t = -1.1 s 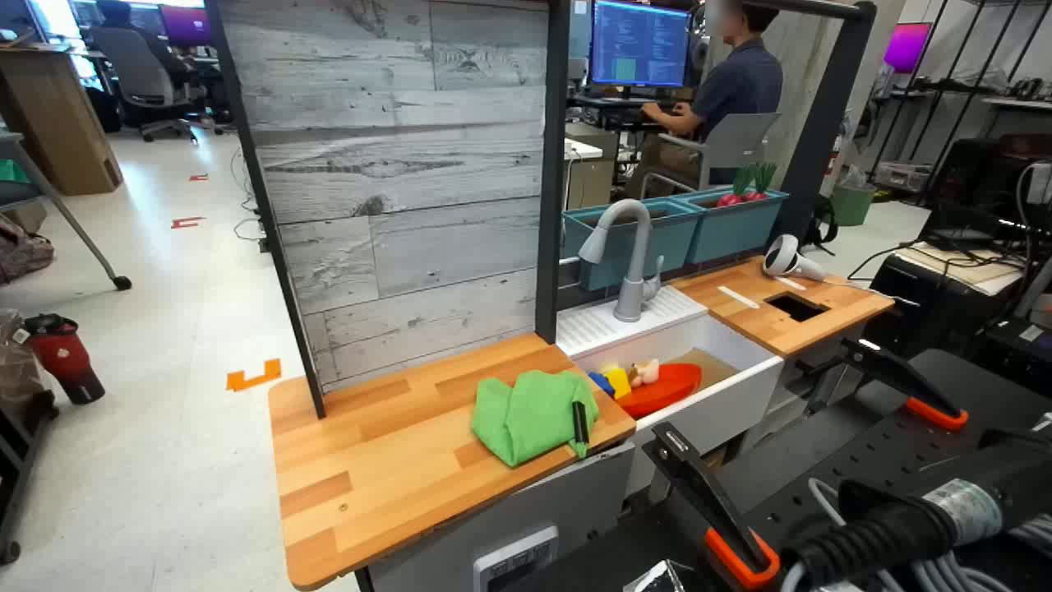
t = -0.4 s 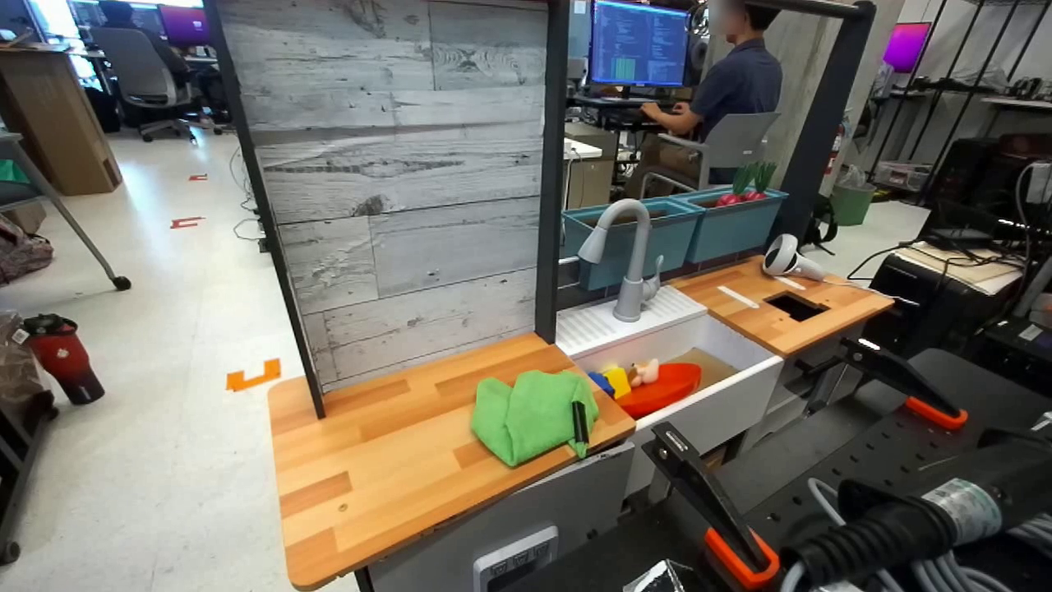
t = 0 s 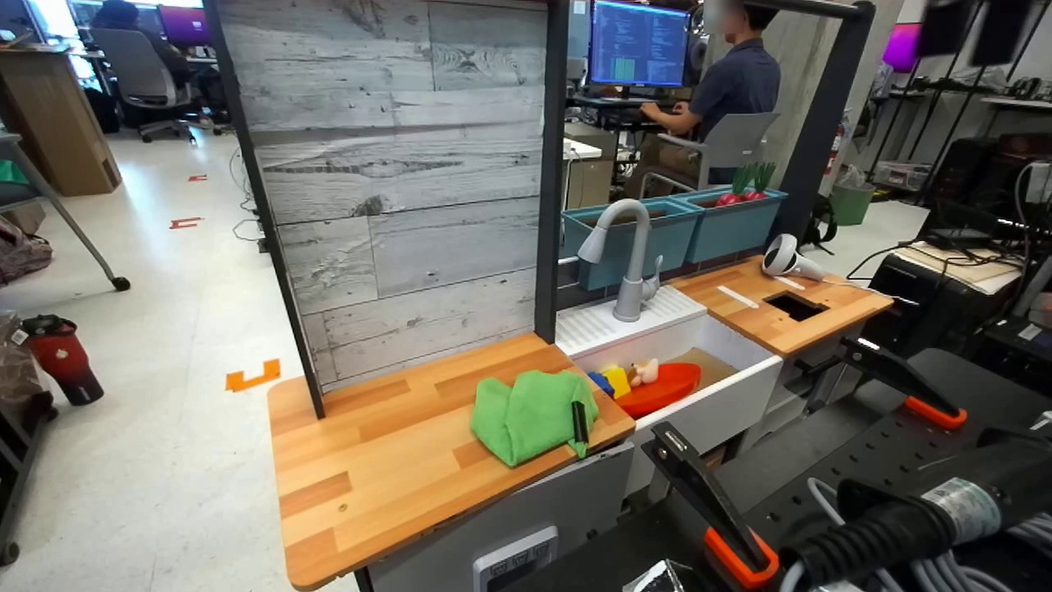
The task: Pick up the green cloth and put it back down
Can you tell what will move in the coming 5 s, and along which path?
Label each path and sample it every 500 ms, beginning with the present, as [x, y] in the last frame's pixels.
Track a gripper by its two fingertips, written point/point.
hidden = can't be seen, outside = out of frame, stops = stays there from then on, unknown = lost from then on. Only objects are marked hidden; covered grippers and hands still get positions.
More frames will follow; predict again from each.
green cloth: [533, 416] [533, 416] [533, 416] [533, 416] [533, 416] [533, 416] [533, 416] [533, 416] [532, 416] [522, 403] [485, 346]
gripper: [993, 64]/[942, 57] [826, 143]/[762, 150] [803, 132]/[730, 136] [734, 223]/[652, 226] [693, 316]/[616, 324] [655, 373]/[584, 384] [617, 383]/[551, 392] [589, 394]/[556, 399] [573, 398]/[572, 398] [549, 362]/[548, 362] [488, 258]/[487, 257]

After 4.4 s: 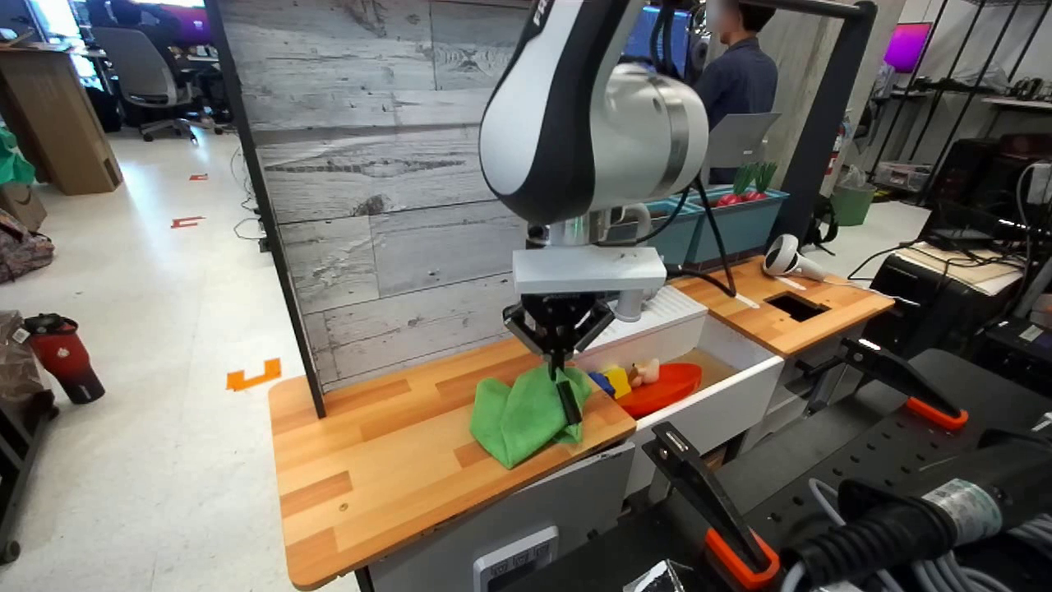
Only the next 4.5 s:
green cloth: [529, 414] [492, 357] [455, 300] [510, 274] [578, 252] [590, 289] [581, 346] [570, 387] [554, 395] [538, 404]
gripper: [557, 376]/[556, 376] [500, 282]/[499, 282] [459, 151]/[457, 151] [507, 59]/[506, 59] [601, 79]/[600, 78] [626, 205]/[625, 204] [573, 263]/[572, 262] [504, 294]/[503, 294] [450, 326]/[449, 326] [443, 353]/[435, 353]

